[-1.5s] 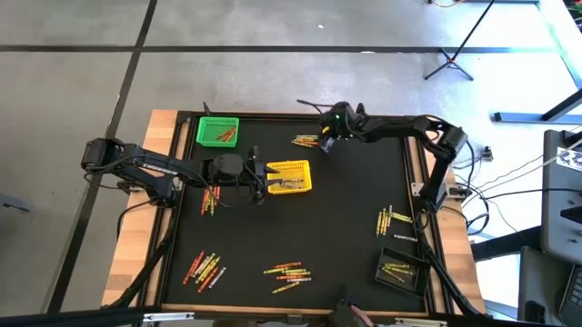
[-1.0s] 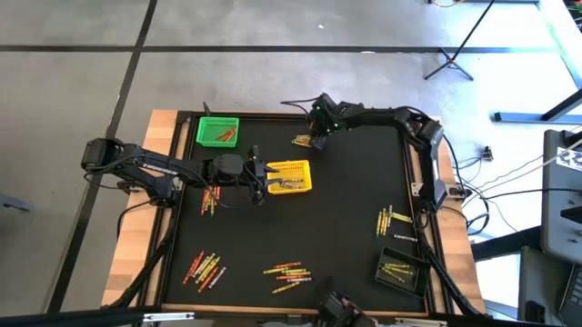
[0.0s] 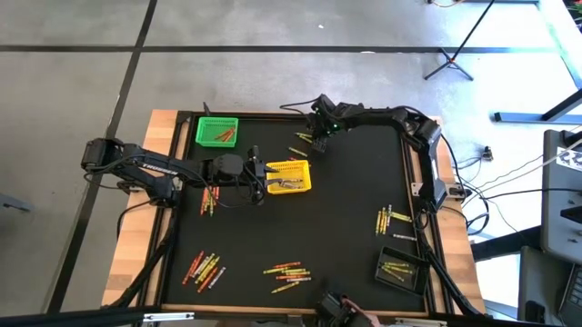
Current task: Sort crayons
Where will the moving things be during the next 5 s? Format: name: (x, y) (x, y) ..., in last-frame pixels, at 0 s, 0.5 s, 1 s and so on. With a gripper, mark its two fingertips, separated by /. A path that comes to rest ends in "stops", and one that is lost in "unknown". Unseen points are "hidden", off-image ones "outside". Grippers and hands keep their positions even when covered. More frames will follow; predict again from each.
yellow crayon: (306, 135) (306, 130) (307, 124) (323, 159) (344, 201) (372, 231) (394, 256) (397, 264) (398, 269) stops
left gripper: (280, 172)/(283, 181) (280, 173)/(283, 181) (280, 173)/(283, 181) (280, 179)/(281, 184) (280, 186)/(280, 188) (280, 188)/(280, 194) (280, 189)/(280, 197) (282, 187)/(281, 195) (282, 187)/(281, 195) (282, 183)/(282, 191) (282, 180)/(283, 188)
right gripper: (311, 134)/(310, 138) (312, 129)/(311, 133) (314, 124)/(313, 127) (330, 158)/(330, 162) (352, 200)/(352, 204) (379, 230)/(379, 233) (401, 255)/(400, 259) (398, 254)/(397, 262) (374, 223)/(374, 231) (348, 170)/(348, 178) (334, 157)/(333, 165)

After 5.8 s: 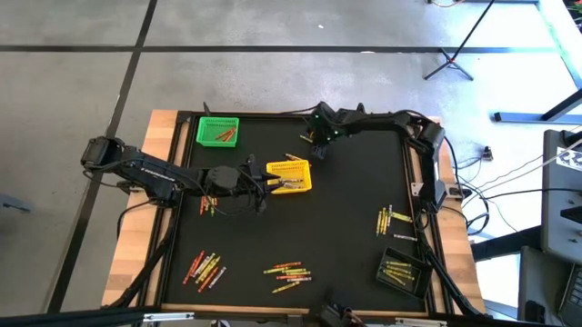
yellow crayon: (309, 140) (308, 141) (316, 145) (333, 172) (353, 205) (373, 238) (383, 252) (393, 267) (397, 272) stops
left gripper: (282, 177)/(285, 184) (282, 177)/(285, 184) (281, 187)/(280, 195) (281, 192)/(279, 200) (280, 195)/(280, 204) (280, 199)/(280, 208) (280, 199)/(280, 208) (280, 198)/(281, 208) (279, 190)/(280, 200) (277, 177)/(279, 185) (276, 172)/(279, 180)
right gripper: (310, 135)/(308, 144) (312, 140)/(310, 144) (320, 144)/(319, 147) (339, 171)/(338, 175) (360, 205)/(359, 209) (381, 239)/(380, 243) (382, 240)/(381, 245) (383, 240)/(382, 248) (364, 214)/(363, 223) (331, 170)/(332, 179) (315, 161)/(315, 170)

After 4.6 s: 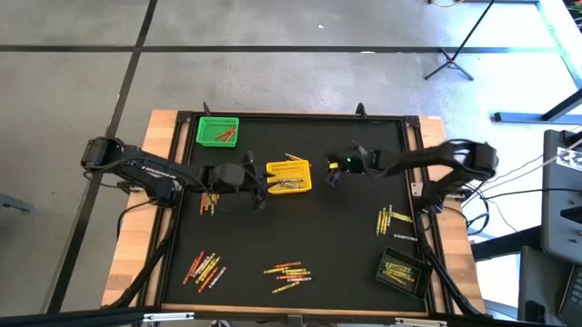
yellow crayon: hidden hidden hidden (297, 157) (305, 142) (312, 130) stops
red-orange crayon: (297, 161) (297, 161) (297, 159) (298, 156) (308, 157) (313, 156) (302, 152) (288, 156) (279, 165) (274, 163) (265, 153)
left gripper: (276, 174)/(279, 183) (276, 172)/(278, 180) (276, 171)/(278, 179) (276, 171)/(278, 179) (276, 171)/(278, 179) (275, 169)/(278, 178) (272, 163)/(279, 171) (273, 162)/(280, 172) (275, 163)/(281, 174) (273, 162)/(279, 170) (266, 153)/(269, 158)
right gripper: (325, 161)/(326, 170) (312, 161)/(313, 170) (307, 160)/(307, 166) (306, 157)/(306, 161) (316, 158)/(315, 162) (322, 158)/(321, 162) (311, 154)/(310, 157) (298, 159)/(297, 162) (287, 167)/(287, 170) (287, 167)/(286, 170) (302, 160)/(300, 167)

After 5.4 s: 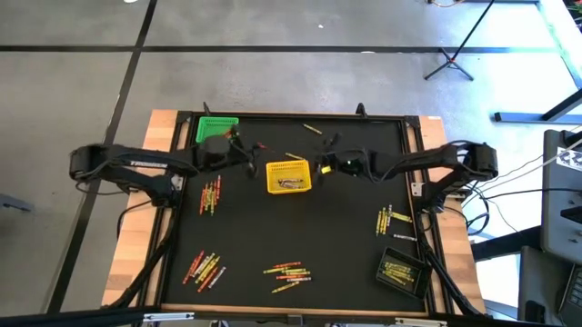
yellow crayon: (312, 129) (312, 129) (312, 129) (312, 129) (312, 129) (313, 129) (315, 128) (321, 140) (332, 174) (353, 211) (375, 247)
red-orange crayon: (258, 145) (231, 137) (225, 131) hidden hidden hidden (223, 128) stops
left gripper: (260, 145)/(261, 148) (232, 136)/(233, 139) (226, 130)/(229, 137) (240, 133)/(242, 142) (259, 139)/(259, 148) (261, 146)/(260, 156) (264, 153)/(260, 164) (264, 154)/(260, 164) (265, 166)/(262, 176) (267, 169)/(264, 178) (268, 170)/(268, 178)
right gripper: (314, 154)/(311, 164) (318, 135)/(317, 143) (315, 126)/(313, 135) (313, 125)/(310, 133) (311, 125)/(308, 132) (312, 125)/(310, 130) (313, 125)/(311, 129) (320, 137)/(318, 141) (332, 172)/(330, 175) (353, 209)/(351, 213) (376, 245)/(374, 249)

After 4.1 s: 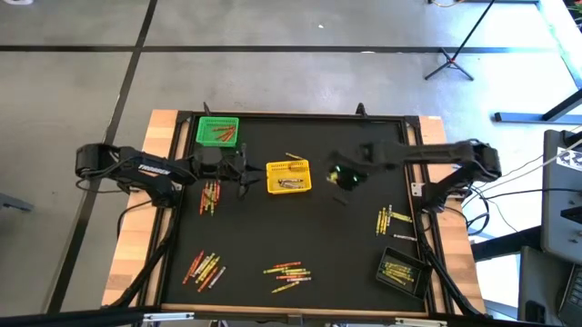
yellow crayon: (335, 182) (357, 218) (379, 254) (393, 276) stops
left gripper: (266, 169)/(262, 179) (267, 169)/(265, 178) (268, 170)/(268, 178) (267, 168)/(268, 175) (262, 163)/(263, 171) (257, 158)/(257, 167) (250, 164)/(250, 173) (256, 168)/(256, 175) (263, 174)/(261, 181) (262, 177)/(259, 184) (261, 180)/(258, 187)
right gripper: (335, 180)/(333, 183) (357, 216)/(356, 220) (380, 253)/(378, 256) (384, 261)/(383, 265) (360, 227)/(360, 233) (336, 193)/(337, 202) (323, 156)/(324, 165) (312, 156)/(313, 164) (307, 159)/(308, 168) (305, 158)/(306, 165) (304, 158)/(303, 163)

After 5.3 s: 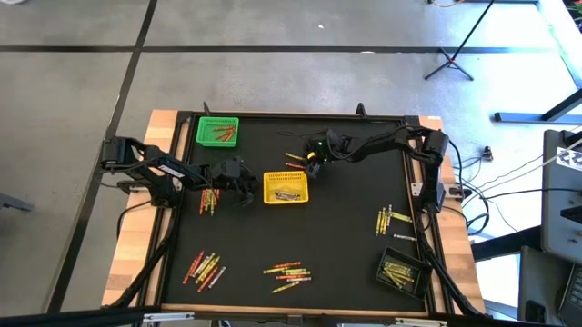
yellow crayon: (295, 156) (295, 157) (296, 158) (292, 165) (287, 185) (309, 221) (344, 259) (367, 266) (386, 264) (398, 263) (399, 262)
left gripper: (260, 182)/(257, 189) (260, 175)/(257, 184) (260, 168)/(257, 179) (263, 167)/(262, 179) (270, 177)/(273, 188) (274, 191)/(275, 203) (272, 203)/(273, 215) (273, 206)/(273, 218) (273, 207)/(274, 219) (274, 203)/(275, 216) (274, 194)/(276, 206)
right gripper: (303, 157)/(302, 162) (304, 157)/(303, 162) (305, 158)/(304, 162) (301, 164)/(301, 168) (297, 183)/(297, 187) (319, 220)/(319, 223) (355, 259)/(355, 263) (375, 265)/(374, 270) (391, 262)/(389, 269) (392, 247)/(388, 255) (368, 214)/(366, 224)

